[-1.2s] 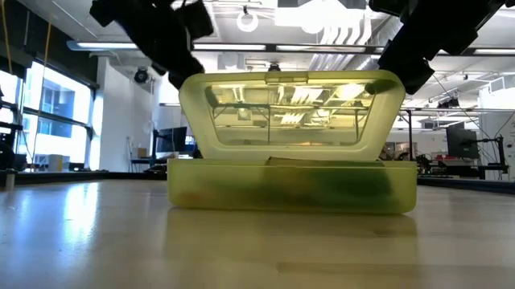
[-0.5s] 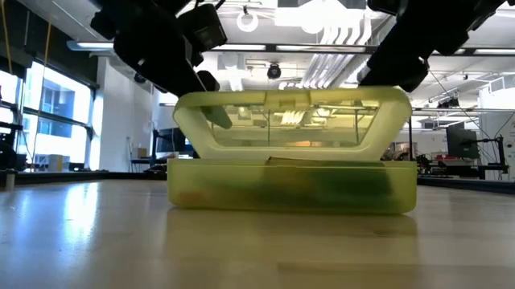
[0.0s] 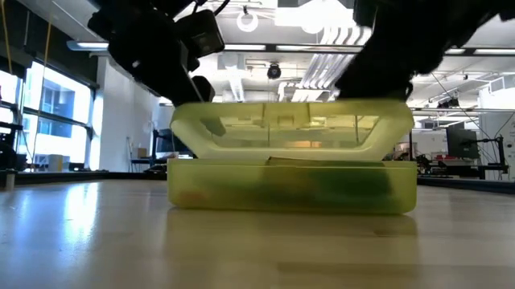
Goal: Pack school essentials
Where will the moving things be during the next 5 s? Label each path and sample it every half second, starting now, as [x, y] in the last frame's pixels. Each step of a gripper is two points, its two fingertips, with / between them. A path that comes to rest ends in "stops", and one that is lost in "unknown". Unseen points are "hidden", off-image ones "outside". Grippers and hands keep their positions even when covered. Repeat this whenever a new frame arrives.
translucent green pencil box: [292, 158] [292, 163] [298, 171] [303, 176] [303, 176] [303, 177] [297, 177] [290, 177] stops
robot's left gripper: [223, 133]/[205, 118] [210, 136]/[181, 117] [212, 140]/[176, 117] [217, 159]/[183, 139] [220, 159]/[184, 148] [219, 161]/[184, 153] [213, 134]/[174, 118] [200, 63]/[158, 30] [157, 18]/outside [131, 54]/[80, 9] [127, 34]/outside
robot's right gripper: [334, 88]/[333, 102] [328, 128]/[328, 128] [331, 143]/[331, 143] [331, 151]/[331, 151] [329, 163]/[329, 163] [329, 160]/[329, 160] [324, 131]/[324, 131] [322, 46]/[322, 46] [353, 4]/[353, 4] [371, 44]/[371, 44] [402, 51]/[402, 51]

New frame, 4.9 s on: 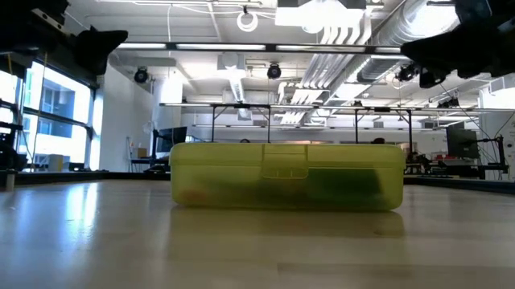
robot's left gripper: [126, 35]/outside [125, 53]/[84, 16] [132, 67]/[101, 36] [132, 65]/[99, 39] [132, 65]/[99, 39] [132, 65]/[99, 38] [132, 62]/[102, 18] stops
robot's right gripper: [400, 48]/[400, 48] [398, 64]/[398, 64] [392, 79]/[392, 79] [396, 100]/[396, 100] stops

